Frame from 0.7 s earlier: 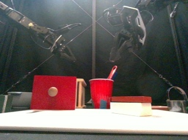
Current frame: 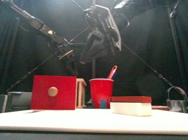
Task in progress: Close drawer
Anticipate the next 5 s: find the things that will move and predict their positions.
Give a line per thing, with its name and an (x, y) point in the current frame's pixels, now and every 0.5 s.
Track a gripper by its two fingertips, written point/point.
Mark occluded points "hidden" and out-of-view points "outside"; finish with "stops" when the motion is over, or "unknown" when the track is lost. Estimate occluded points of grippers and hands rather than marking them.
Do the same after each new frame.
left gripper: (76, 76)/(77, 75) (73, 81)/(75, 80) (71, 86)/(73, 85) (70, 89)/(72, 88) (70, 89)/(72, 88) (70, 89)/(72, 88) (68, 90)/(70, 89) stops
right gripper: (80, 63)/(83, 63) (60, 70)/(63, 71) (39, 77)/(42, 78) (24, 81)/(27, 83) (41, 88)/(44, 89) (43, 89)/(46, 90) (47, 91)/(50, 91) (44, 83)/(47, 84) (40, 75)/(45, 76) (43, 85)/(48, 85) (47, 91)/(50, 92)

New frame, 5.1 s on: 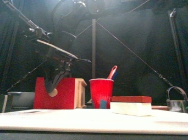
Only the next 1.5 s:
red drawer with wooden knob: (57, 93) (62, 94) (64, 94) (65, 94)
left gripper: (67, 90)/(69, 89) (67, 90)/(70, 89) (68, 90)/(70, 89) (71, 82)/(72, 81)
right gripper: (48, 92)/(51, 93) (55, 93)/(57, 93) (59, 92)/(61, 93) (66, 75)/(69, 75)

